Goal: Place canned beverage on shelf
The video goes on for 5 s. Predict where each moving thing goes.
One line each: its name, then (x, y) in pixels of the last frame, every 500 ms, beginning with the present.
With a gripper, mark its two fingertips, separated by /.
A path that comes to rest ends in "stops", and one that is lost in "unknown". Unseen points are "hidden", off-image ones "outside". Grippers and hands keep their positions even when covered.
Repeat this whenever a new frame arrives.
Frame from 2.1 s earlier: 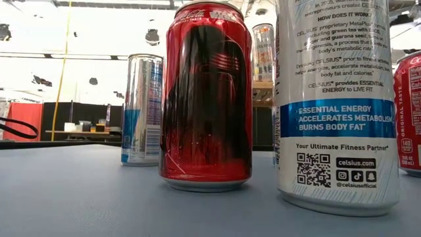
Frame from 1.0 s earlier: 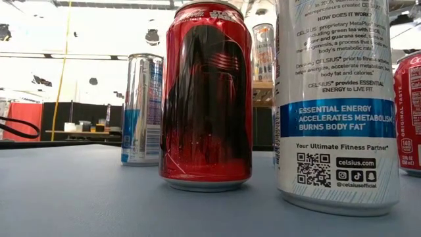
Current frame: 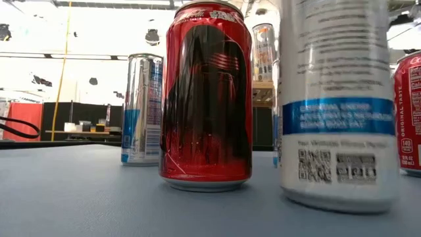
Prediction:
white and blue Celsius can: (337, 92) (340, 93) (335, 91) (330, 87) hidden hidden hidden hidden hidden hidden hidden
robot's left gripper: outside outside (314, 23)/outside outside outside outside outside (205, 29)/(193, 23) (207, 42)/(196, 37) (210, 45)/(199, 37) (208, 41)/(199, 31)
robot's right gripper: (319, 33)/(315, 40) (319, 33)/(315, 40) (319, 33)/(315, 40) (318, 33)/(314, 40) (315, 32)/(311, 39) (312, 31)/(312, 39) (298, 26)/(298, 34) (291, 24)/(293, 31) (292, 28)/(295, 34) stops

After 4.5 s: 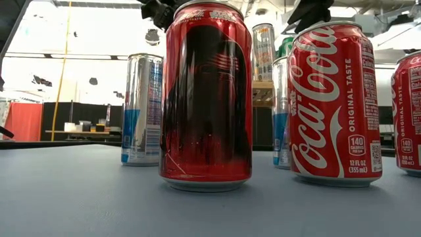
robot's left gripper: (210, 45)/(199, 37) (208, 41)/(199, 31) (199, 41)/(194, 31) (184, 45)/(183, 34) (154, 28)/(160, 20) (170, 51)/(176, 39) (177, 53)/(183, 42) (180, 47)/(186, 31) (180, 47)/(187, 31) (173, 58)/(184, 44) (176, 56)/(185, 42)

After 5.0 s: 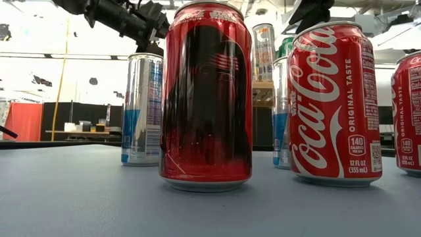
robot's left gripper: (176, 56)/(185, 42) (187, 56)/(196, 43) (194, 57)/(203, 44) (195, 54)/(202, 46) (203, 35)/(206, 25) (236, 37)/(235, 26) (240, 45)/(240, 36) (242, 49)/(243, 41) (243, 48)/(244, 39) stops

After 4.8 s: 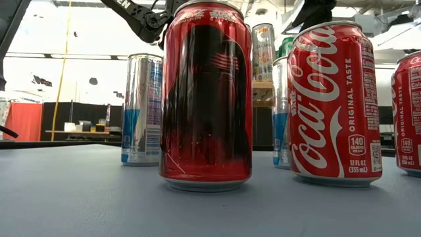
robot's left gripper: (244, 48)/(245, 39) (247, 51)/(248, 41) (247, 52)/(248, 41) (247, 56)/(248, 43) (243, 59)/(244, 44) (244, 63)/(244, 47) (235, 63)/(237, 49) (240, 62)/(242, 48) (239, 65)/(244, 53) stops

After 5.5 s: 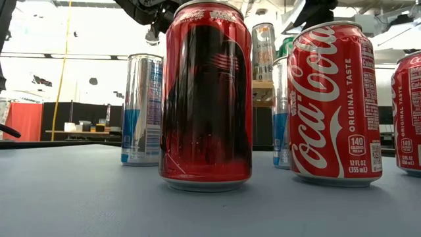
robot's left gripper: (232, 64)/(240, 53) (233, 65)/(241, 53) (217, 64)/(228, 56) (214, 56)/(223, 53) (218, 54)/(220, 53) (227, 48)/(227, 48) (229, 49)/(229, 49) (233, 46)/(233, 46) (234, 49)/(234, 49) (225, 51)/(225, 51) (189, 4)/(189, 2)
robot's right gripper: (297, 30)/(300, 38) (297, 30)/(300, 38) (297, 31)/(300, 38) (297, 30)/(300, 38) (297, 30)/(300, 38) (297, 30)/(300, 38) (297, 30)/(300, 38) (296, 30)/(299, 38) (293, 28)/(296, 35) (284, 12)/(284, 22) outside/(315, 15)

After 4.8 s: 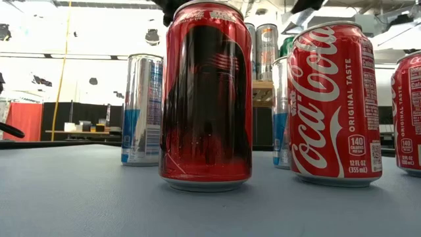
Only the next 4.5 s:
silver and blue Red Bull can: (293, 113) (293, 113) (293, 113) (293, 113) (291, 102) (285, 76) hidden hidden hidden hidden
robot's left gripper: (208, 24)/(208, 24) outside outside outside outside outside outside outside outside outside
robot's right gripper: (296, 0)/(292, 15) (360, 1)/(347, 24) (311, 20)/(303, 48) (293, 94)/(294, 108) (290, 104)/(295, 111) (287, 71)/(285, 78) outside outside outside outside

